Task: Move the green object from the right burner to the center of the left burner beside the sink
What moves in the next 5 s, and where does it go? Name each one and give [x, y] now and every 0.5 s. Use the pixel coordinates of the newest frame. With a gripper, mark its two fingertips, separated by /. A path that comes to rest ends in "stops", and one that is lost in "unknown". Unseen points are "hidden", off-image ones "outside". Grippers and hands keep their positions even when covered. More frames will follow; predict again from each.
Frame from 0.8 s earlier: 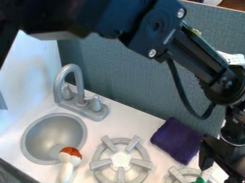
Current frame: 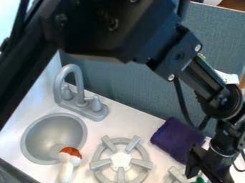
green toy vegetable: [199, 182] [196, 181] [181, 176] [166, 170] [152, 164] [137, 158] [123, 152] [120, 154] [119, 154] [120, 156] [121, 156]
black robot gripper: [188, 178]/[216, 182] [187, 180]/[211, 182] [172, 173]/[192, 178] [157, 166]/[172, 174] [143, 160]/[155, 169] [130, 155]/[141, 162] [116, 149]/[127, 155] [114, 151]/[125, 157] [112, 152]/[123, 156] [112, 154]/[126, 159] [117, 157]/[138, 166]

